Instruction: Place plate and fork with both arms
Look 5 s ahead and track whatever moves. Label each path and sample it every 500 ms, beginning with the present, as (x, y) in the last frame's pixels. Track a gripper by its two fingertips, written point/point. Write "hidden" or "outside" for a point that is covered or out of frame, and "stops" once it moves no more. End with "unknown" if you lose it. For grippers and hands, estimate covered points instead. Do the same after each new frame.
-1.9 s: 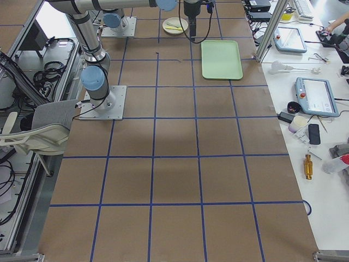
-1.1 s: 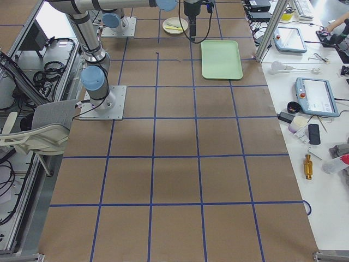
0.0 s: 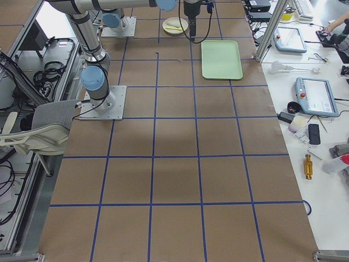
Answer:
robot's left gripper: outside outside outside outside outside/(182, 0) (184, 3)/(180, 6) (184, 14)/(179, 15) (182, 19)/(178, 20) (181, 21)/(178, 22) (179, 21)/(179, 21) (182, 19)/(182, 19)

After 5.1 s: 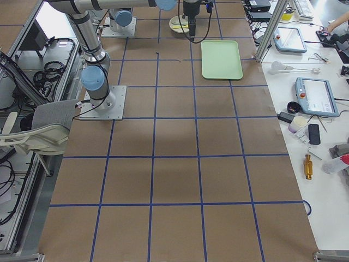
cream round plate: (182, 24) (195, 26) (208, 29) (218, 37) (221, 49) (219, 53) (217, 56) stops
yellow plastic fork: (181, 27) (194, 30) (207, 32) (217, 40) (220, 52) (218, 56) (216, 59) stops
pale green spoon: (180, 23) (193, 25) (205, 28) (215, 36) (218, 48) (216, 52) (214, 55) stops
robot's left gripper: (183, 19)/(183, 19) (192, 14)/(192, 14) (207, 18)/(207, 18) (219, 32)/(219, 32) (219, 43)/(219, 43) (216, 48)/(216, 48) (215, 43)/(215, 45) (212, 17)/(213, 22) outside outside outside/(188, 1)
robot's right gripper: (191, 30)/(192, 41) (191, 30)/(192, 41) (191, 30)/(192, 41) (191, 30)/(192, 41) (191, 30)/(192, 41) (192, 30)/(192, 41) (196, 31)/(197, 42) (211, 42)/(213, 53) (219, 49)/(221, 59) (215, 51)/(218, 60) (213, 53)/(215, 61)

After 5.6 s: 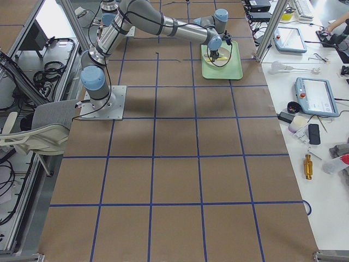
yellow plastic fork: (216, 59) (216, 59) (216, 59) (217, 61) (218, 65) (219, 68) (219, 71) (219, 73) stops
robot's right gripper: (211, 58)/(213, 62) (211, 59)/(212, 63) (211, 60)/(211, 62) (212, 58)/(212, 60) (215, 62)/(215, 65) (215, 67)/(215, 70) (213, 70)/(213, 73) (213, 64)/(213, 70) (206, 47)/(207, 54) (195, 29)/(195, 38) (189, 21)/(190, 32)

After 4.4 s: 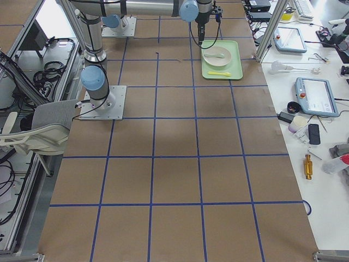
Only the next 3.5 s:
robot's right gripper: (196, 32)/(197, 40) (190, 21)/(190, 32) (187, 21)/(187, 32) (189, 21)/(189, 31) (190, 23)/(189, 34) (193, 29)/(190, 40) stops

